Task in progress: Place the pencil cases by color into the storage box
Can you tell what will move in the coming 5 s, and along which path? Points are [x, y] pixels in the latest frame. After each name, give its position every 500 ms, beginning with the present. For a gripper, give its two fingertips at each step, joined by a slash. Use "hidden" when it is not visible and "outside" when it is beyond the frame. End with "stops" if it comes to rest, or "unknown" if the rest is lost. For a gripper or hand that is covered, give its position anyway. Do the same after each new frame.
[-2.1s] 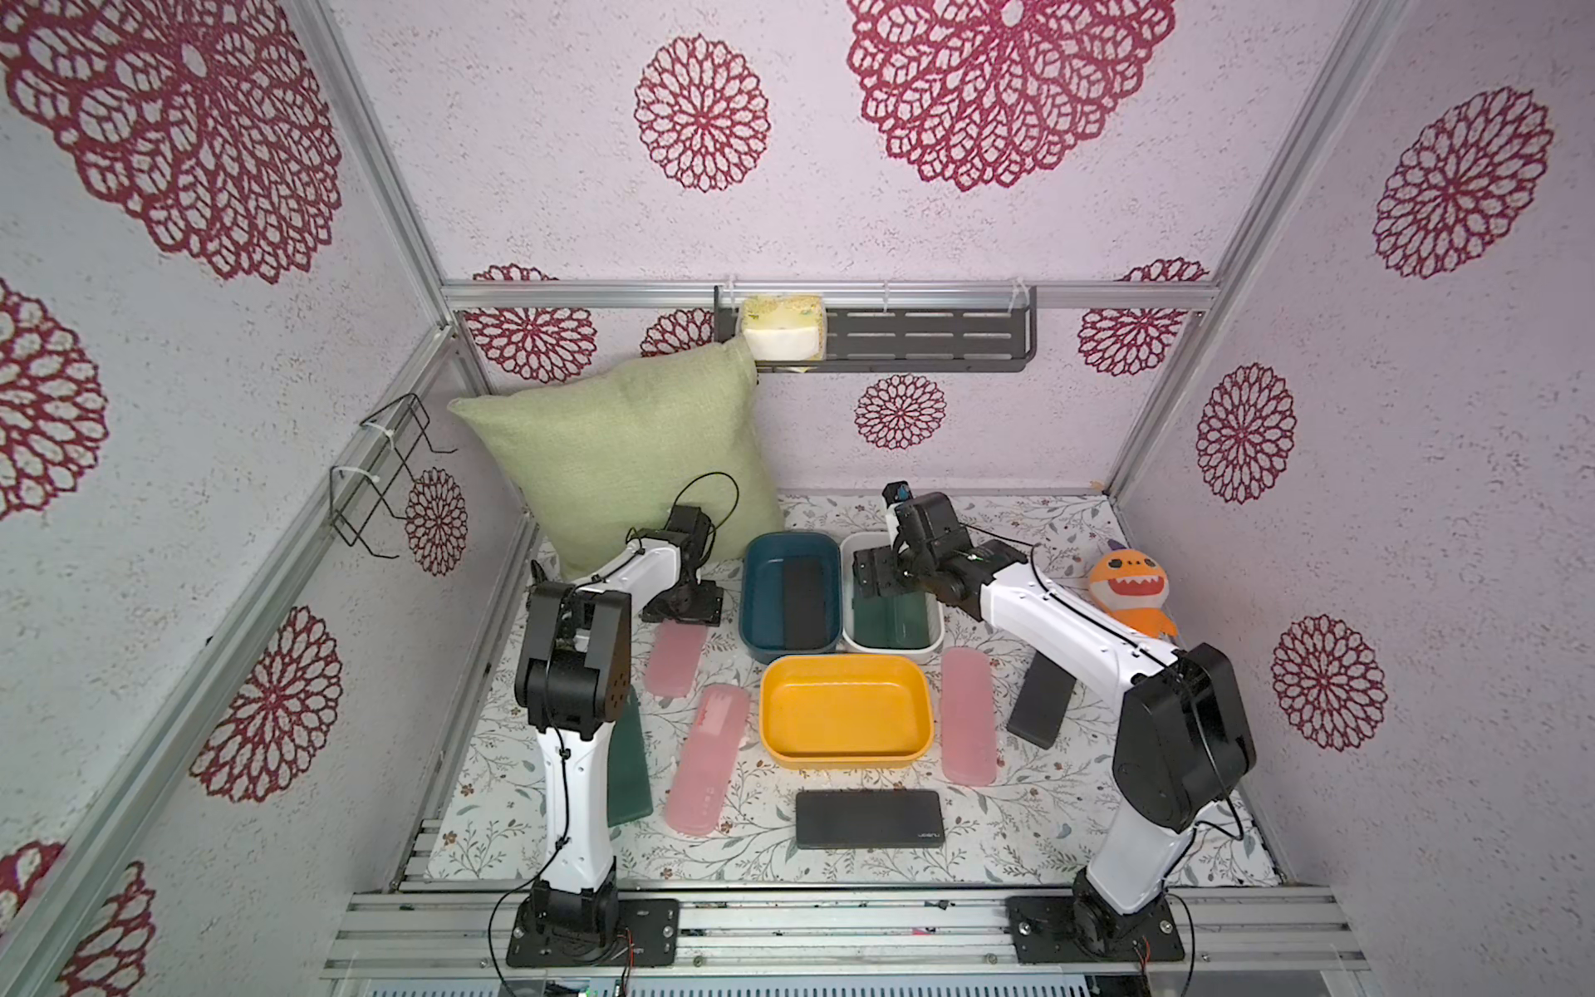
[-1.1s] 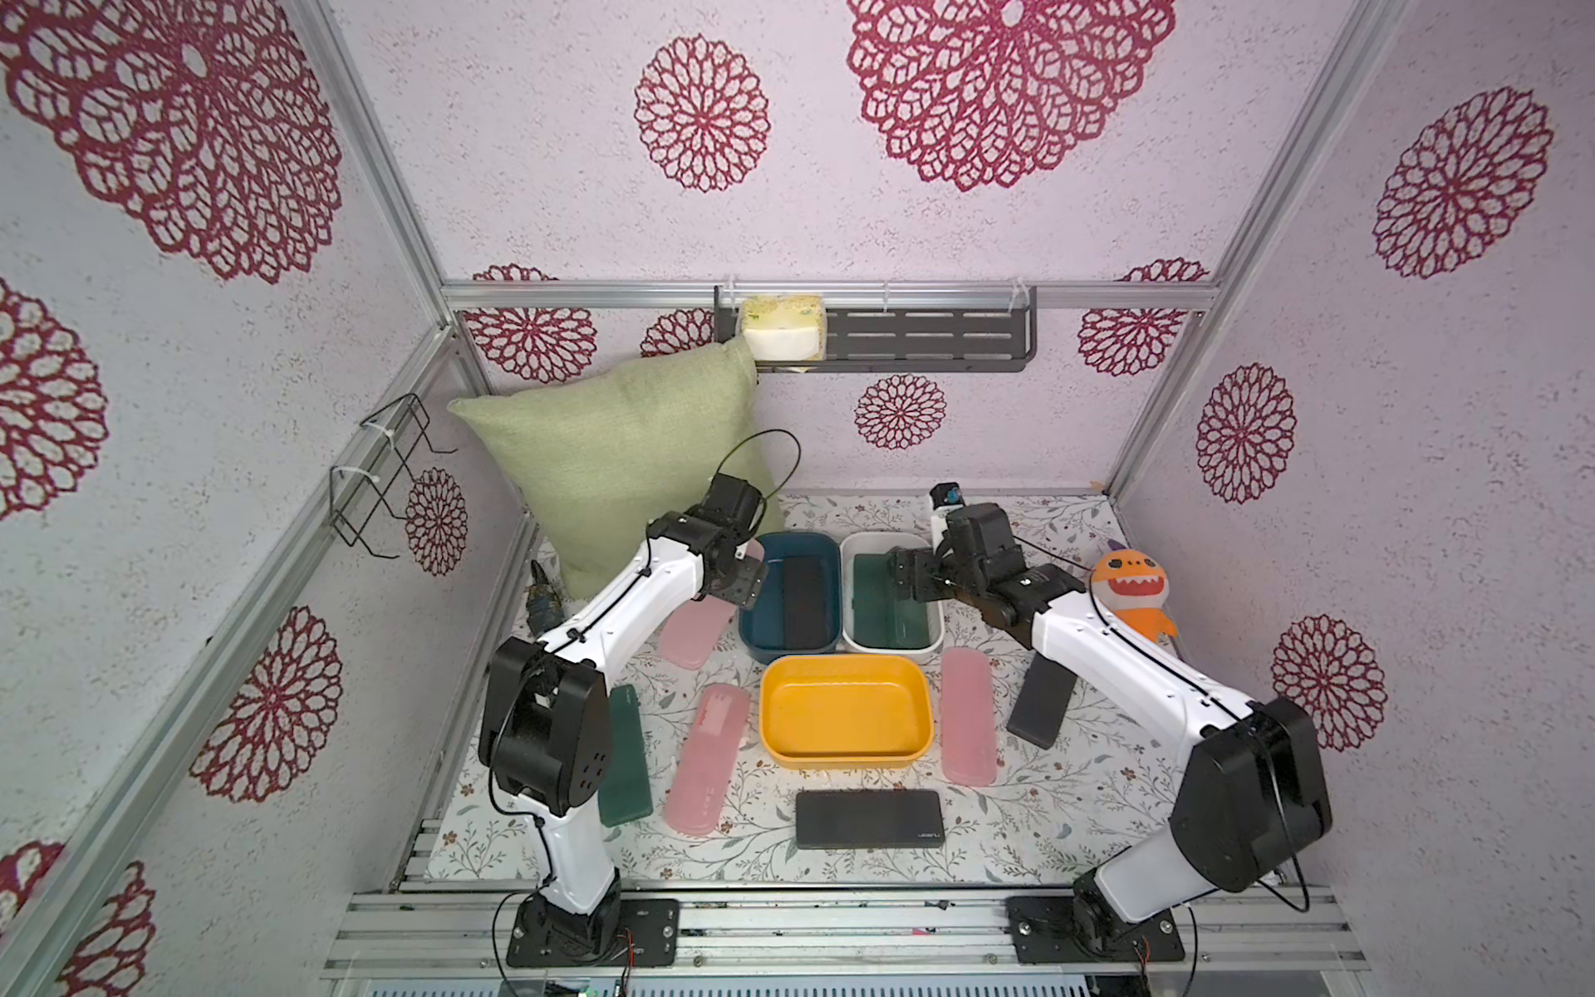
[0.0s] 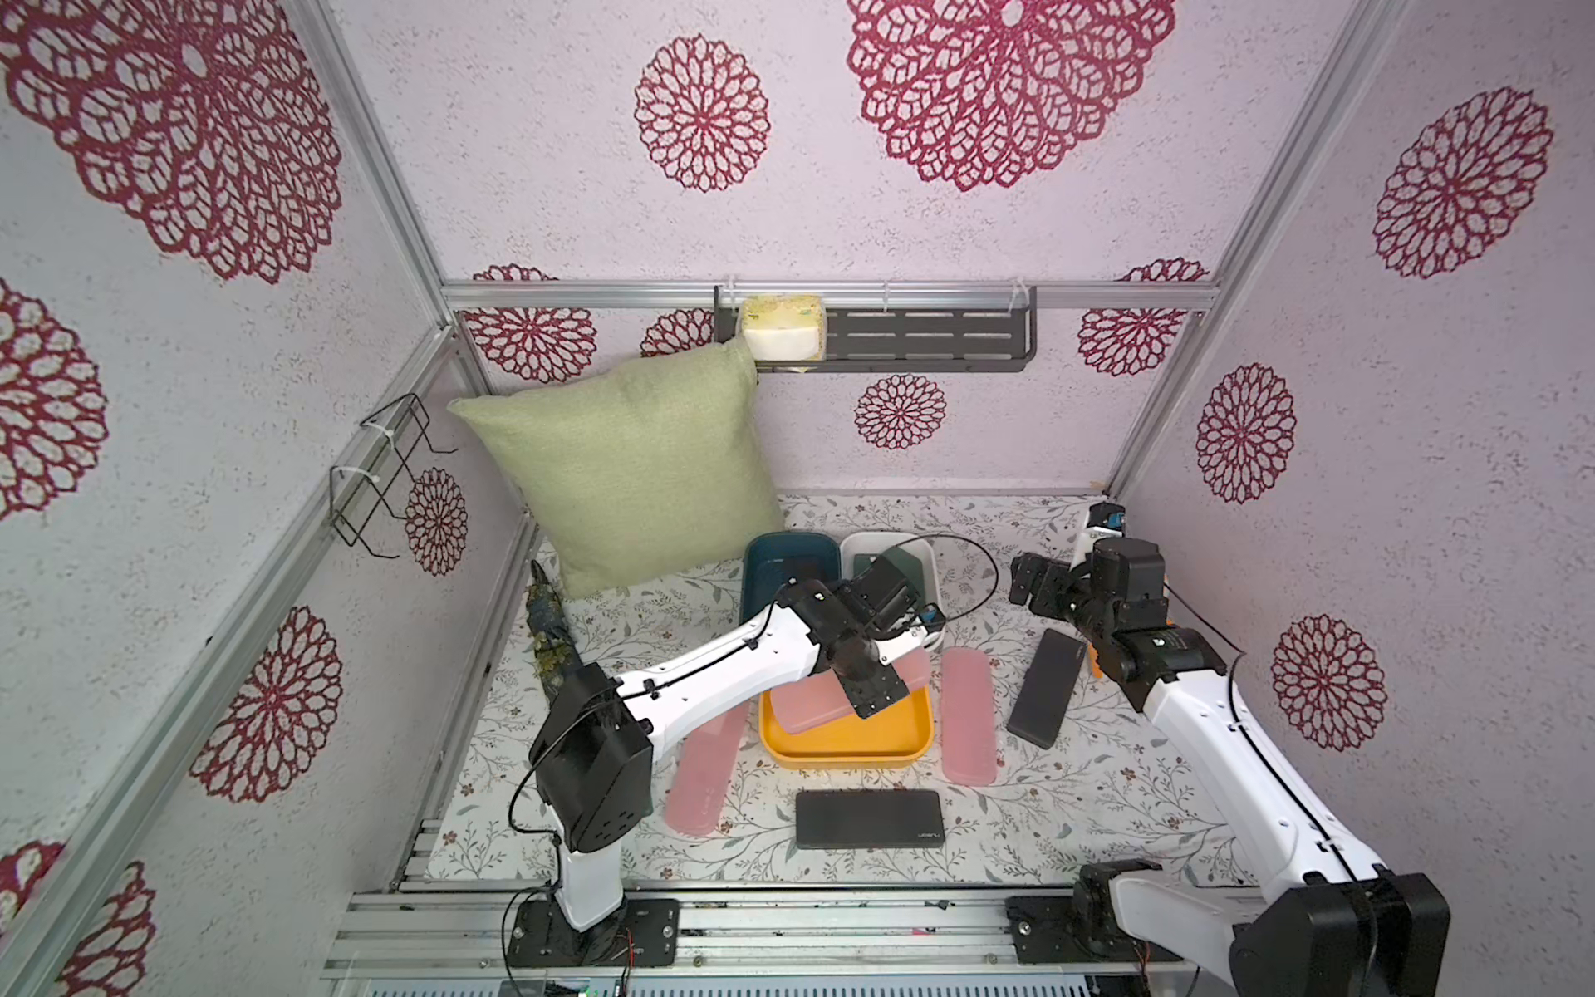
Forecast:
pink pencil case: [847, 688] [837, 718] stops
robot's left gripper: [862, 653]/[889, 699] [851, 684]/[871, 733] [855, 685]/[873, 734] [858, 692]/[875, 739] [855, 700]/[872, 748] [853, 688]/[873, 745] [851, 665]/[872, 724] [851, 652]/[875, 710] [776, 570]/[832, 606] [729, 575]/[791, 589] [729, 573]/[790, 583]
robot's right gripper: [1016, 561]/[1075, 574] [1020, 575]/[1078, 590] [1021, 575]/[1078, 589] [1017, 578]/[1074, 592] [1016, 579]/[1072, 593] [1016, 579]/[1073, 593] [1017, 591]/[1075, 608] [1028, 614]/[1089, 634] [1029, 645]/[1090, 669] [1021, 672]/[1079, 698] [1026, 685]/[1073, 707]

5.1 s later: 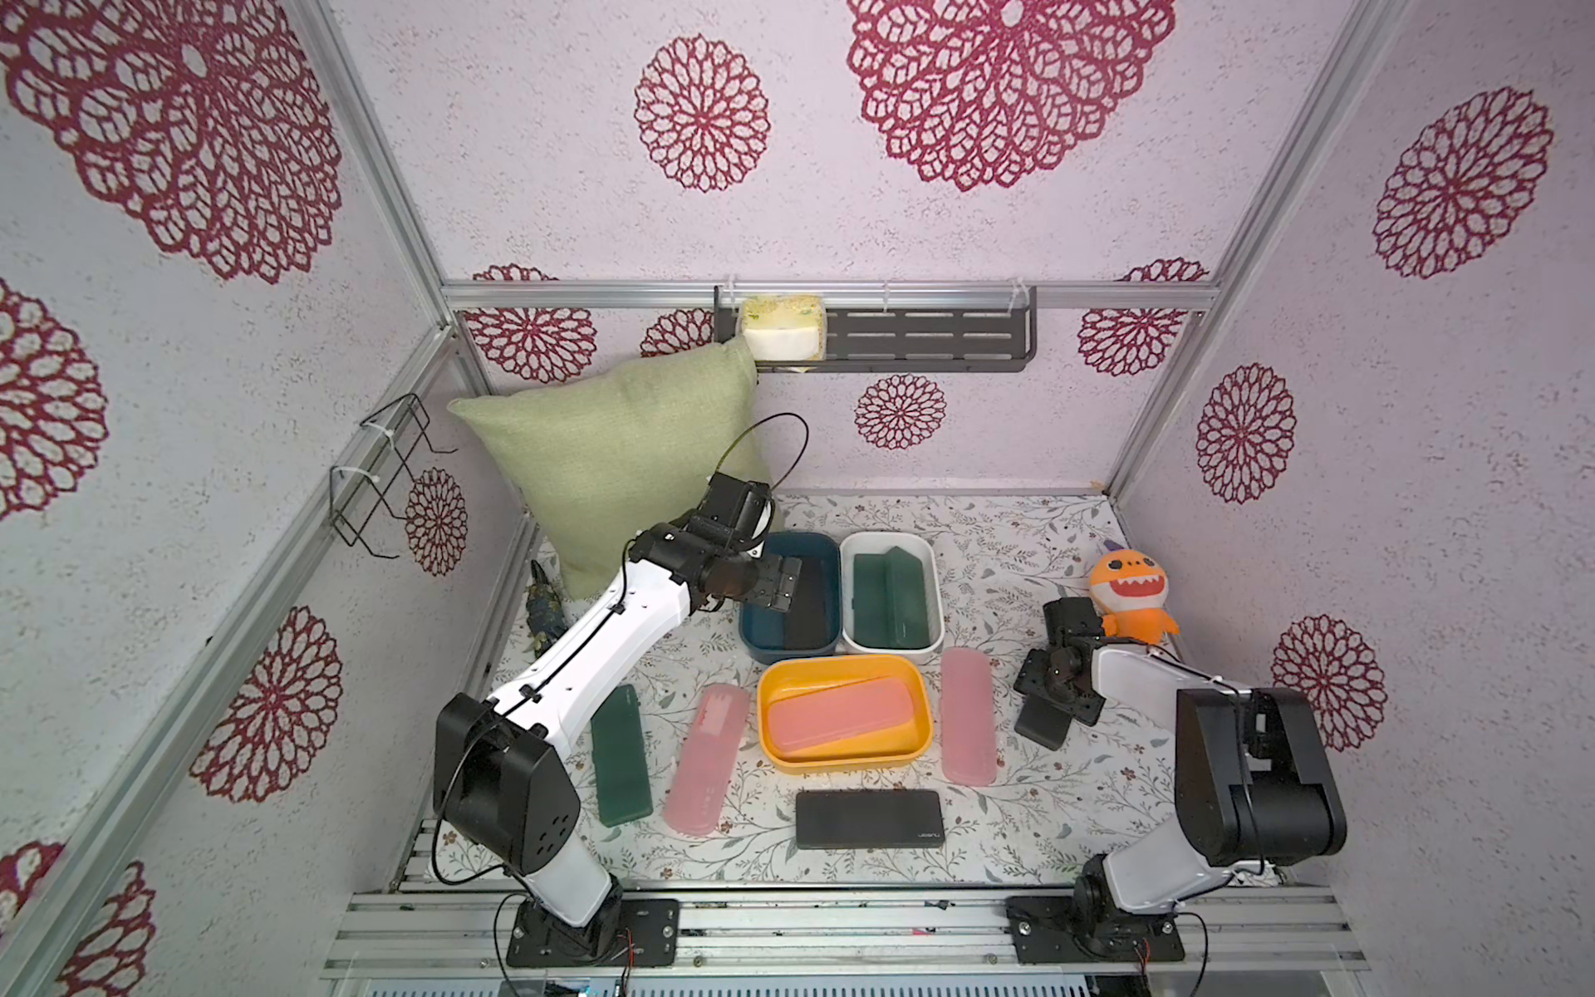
black pencil case: [1054, 690] [1037, 664] [994, 613] [913, 571] [832, 571] [795, 589] [785, 594] stops
robot's left gripper: [728, 573]/[790, 583] [705, 578]/[766, 581] [682, 582]/[742, 575] [661, 594]/[719, 577] [661, 593]/[719, 574] [663, 591]/[720, 572] [666, 593]/[724, 575] stops
robot's right gripper: [1028, 684]/[1071, 705] [1013, 673]/[1056, 691] [983, 614]/[1028, 626] [882, 573]/[926, 574] [789, 571]/[831, 569] [761, 591]/[802, 590] [758, 598]/[798, 600] stops

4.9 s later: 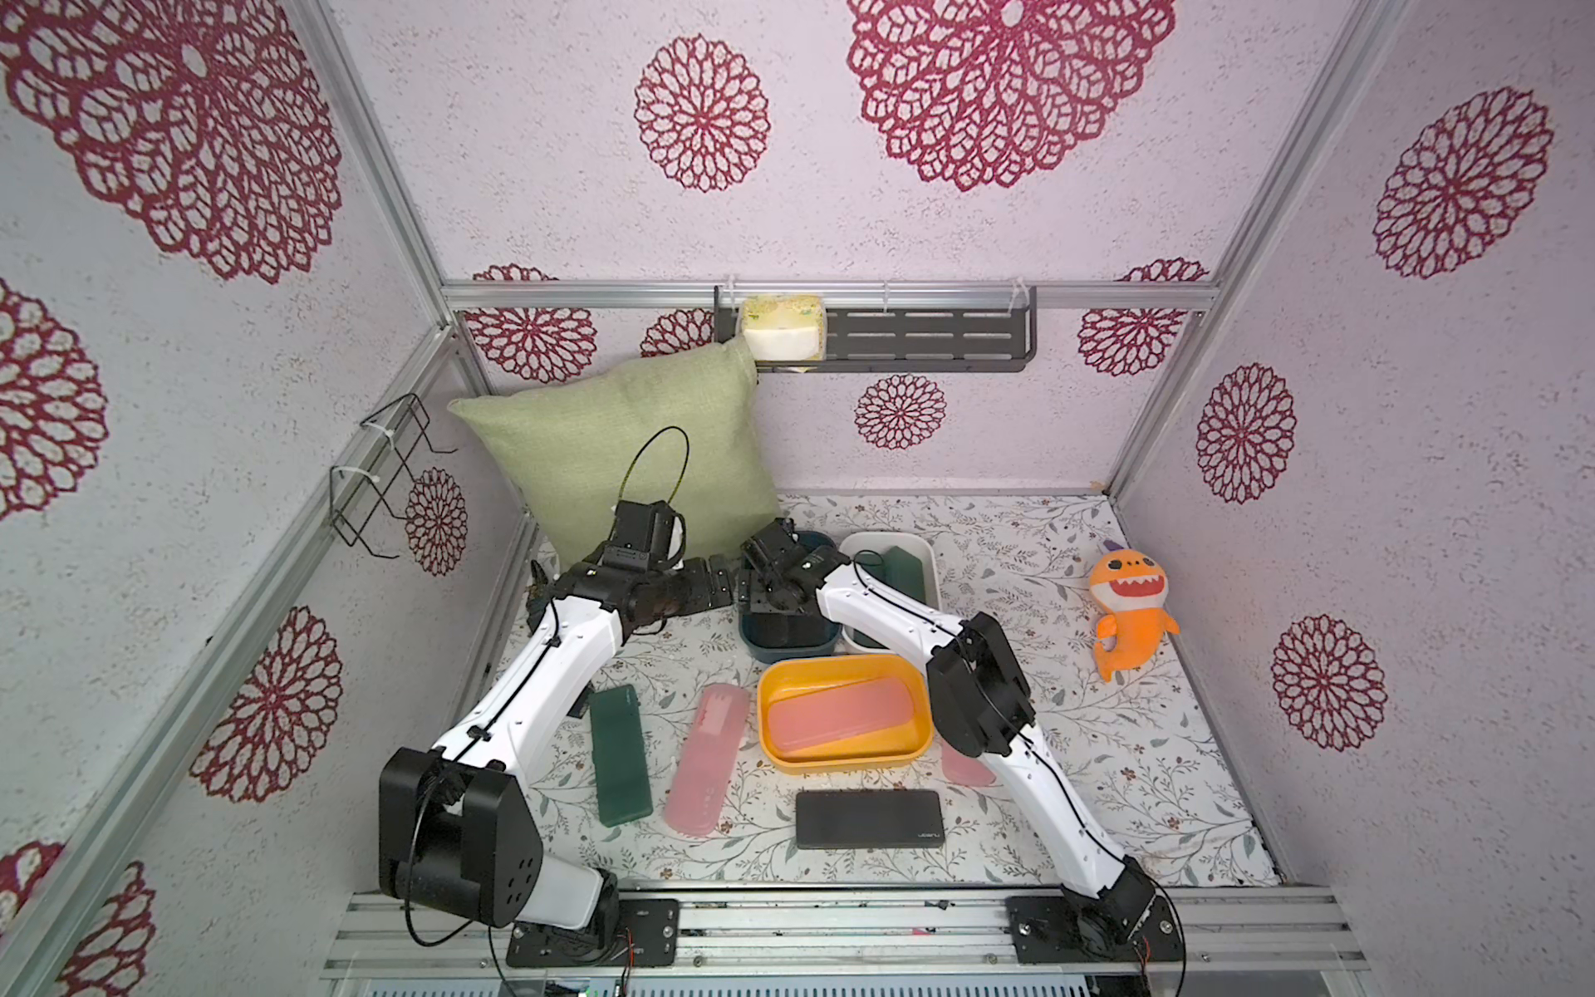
green pencil case: [618, 755] [618, 755] [618, 755] [618, 755] [618, 755] [618, 755] [625, 752] [627, 739] [630, 682] [668, 626] [768, 573]
robot's left gripper: [676, 598]/[732, 582] [655, 634]/[713, 611] [625, 705]/[682, 672] [587, 762]/[644, 720] [591, 776]/[646, 734] [597, 781]/[651, 742] [610, 765]/[654, 735] [611, 763]/[653, 735] [603, 694]/[648, 672] [642, 627]/[691, 611] [752, 571]/[798, 561]
robot's right gripper: [748, 592]/[795, 594] [759, 602]/[808, 597] [769, 569]/[820, 560] [804, 585]/[852, 578] [815, 579]/[864, 574] [824, 582]/[874, 577] [824, 581]/[874, 577] [824, 581]/[874, 577] [833, 571]/[883, 569] [907, 560]/[959, 566] [935, 566]/[988, 574]

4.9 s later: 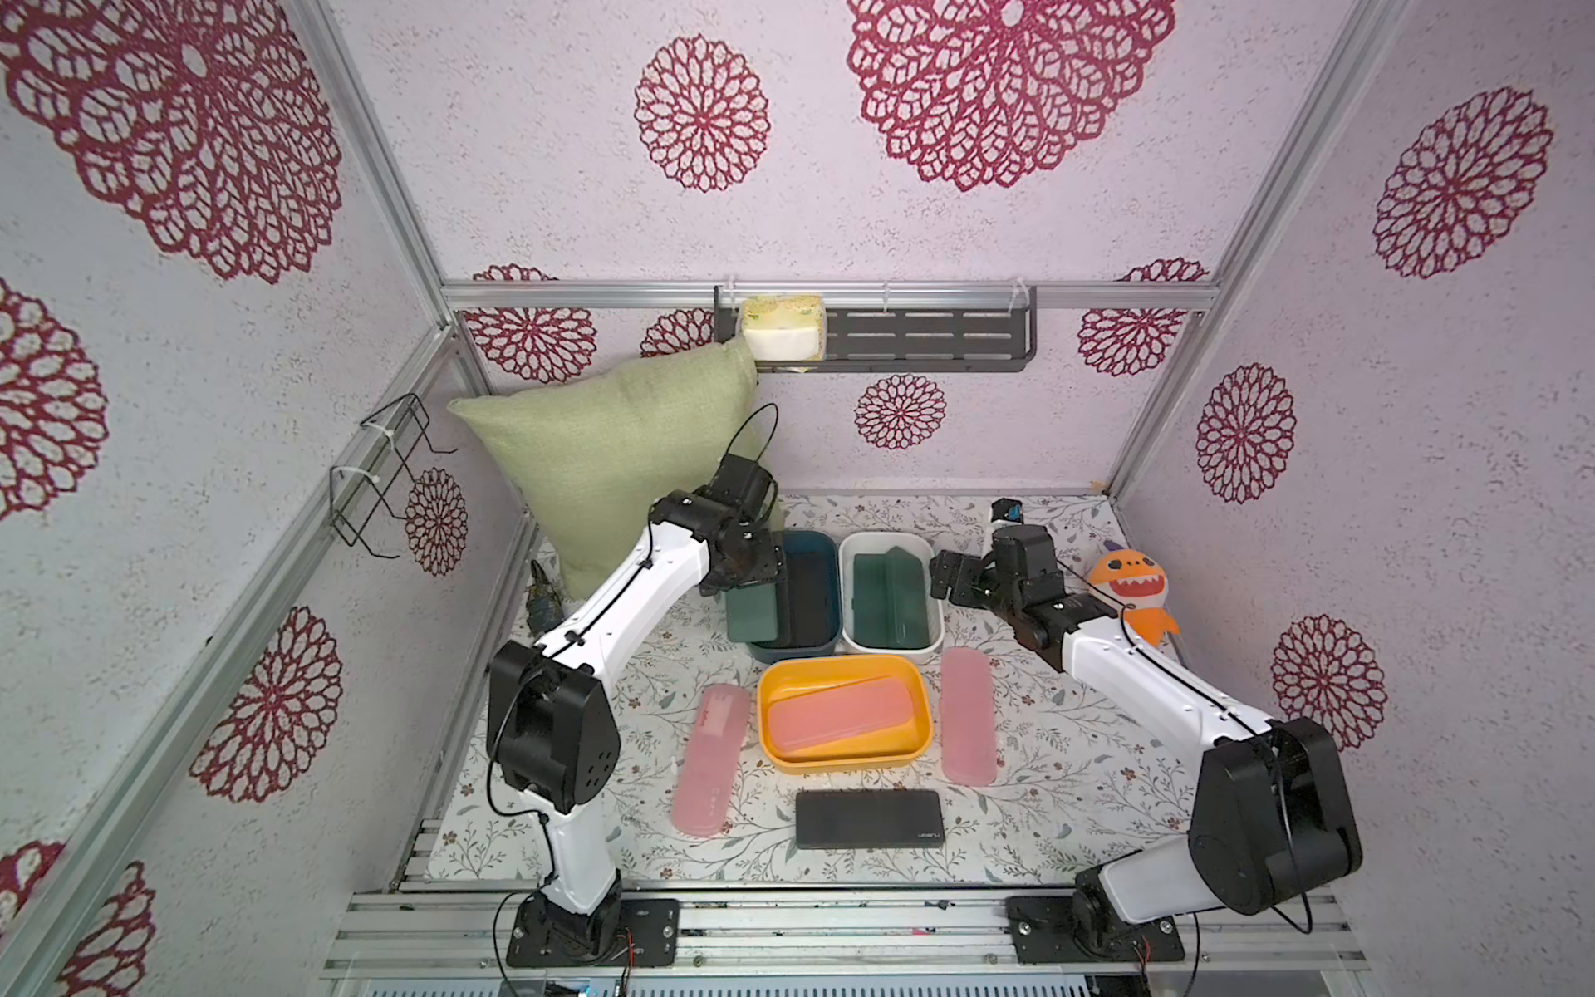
green pencil case: [750, 576] [840, 561] [865, 553] [865, 568] [867, 578] stops
robot's left gripper: [728, 582]/[774, 571] [821, 568]/[864, 560] [851, 560]/[892, 553] [855, 573]/[894, 566] [855, 583]/[894, 575] [853, 583]/[896, 574] [851, 582]/[896, 572] [841, 565]/[889, 556] [828, 527]/[884, 522] [784, 518]/[843, 512] [757, 519]/[816, 510]
robot's right gripper: [933, 562]/[986, 571] [946, 568]/[999, 579] [949, 577]/[1002, 588] [950, 578]/[1003, 588] [951, 577]/[1004, 588] [951, 579]/[1003, 590] [950, 579]/[1002, 590] [949, 580]/[1000, 591] [952, 600]/[1005, 611] [946, 655]/[1004, 663] [940, 672]/[998, 682]

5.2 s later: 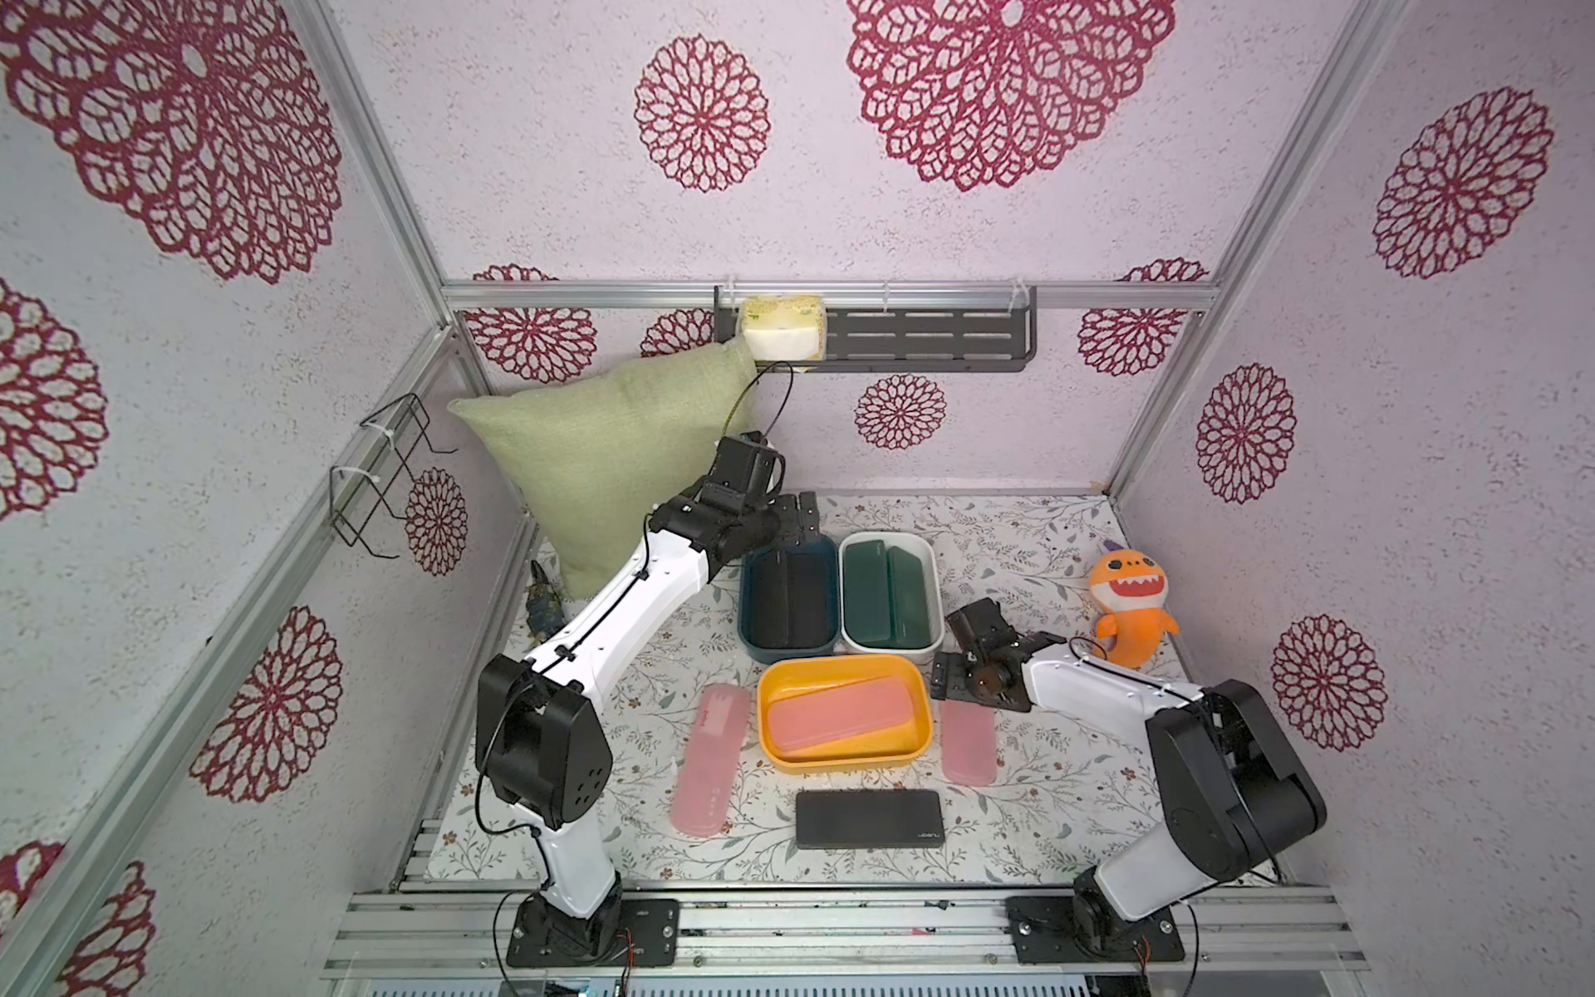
pink pencil case: [967, 715] [967, 715] [971, 718] [978, 712] [977, 681] [950, 657] [908, 666] [866, 675] [849, 692] [846, 710] [845, 721]
robot's left gripper: [756, 523]/[814, 515] [753, 525]/[811, 515] [750, 526]/[808, 516] [732, 539]/[790, 526] [707, 550]/[765, 534] [691, 559]/[749, 541] [670, 562]/[726, 540] [655, 568]/[711, 542] [651, 571]/[706, 545] stops
robot's right gripper: [940, 681]/[997, 690] [937, 685]/[993, 694] [944, 684]/[989, 691] [954, 678]/[1000, 684] [949, 654]/[994, 647] [906, 621]/[942, 591] [855, 654]/[868, 606] [824, 686]/[823, 637] [816, 724]/[809, 676] [816, 740]/[809, 694] [815, 747]/[807, 701]

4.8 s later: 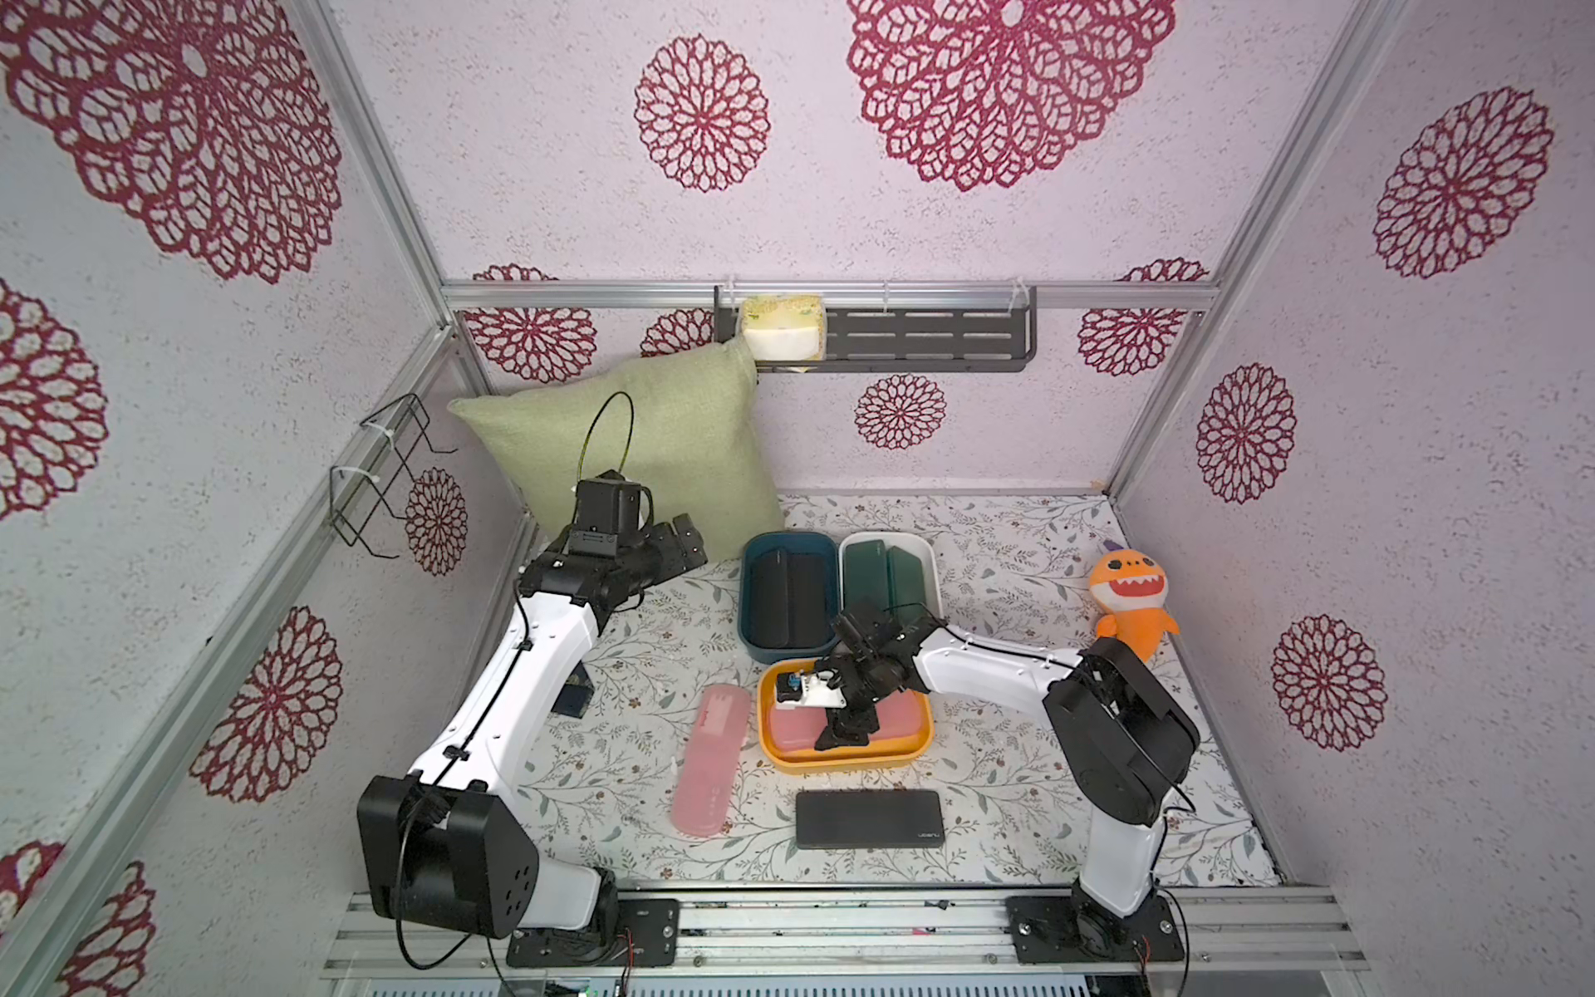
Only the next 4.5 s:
robot's left gripper: [642, 565]/[697, 538] [642, 567]/[697, 540] [646, 596]/[700, 568] [650, 663]/[708, 635] [659, 725]/[724, 712] [679, 754]/[742, 745] [684, 750]/[745, 743] [686, 755]/[747, 752] [690, 755]/[746, 752] [678, 755]/[731, 751]
robot's right gripper: [815, 747]/[808, 701] [814, 754]/[805, 698] [810, 743]/[802, 682] [803, 724]/[797, 660] [803, 653]/[827, 588] [822, 637]/[860, 579] stops

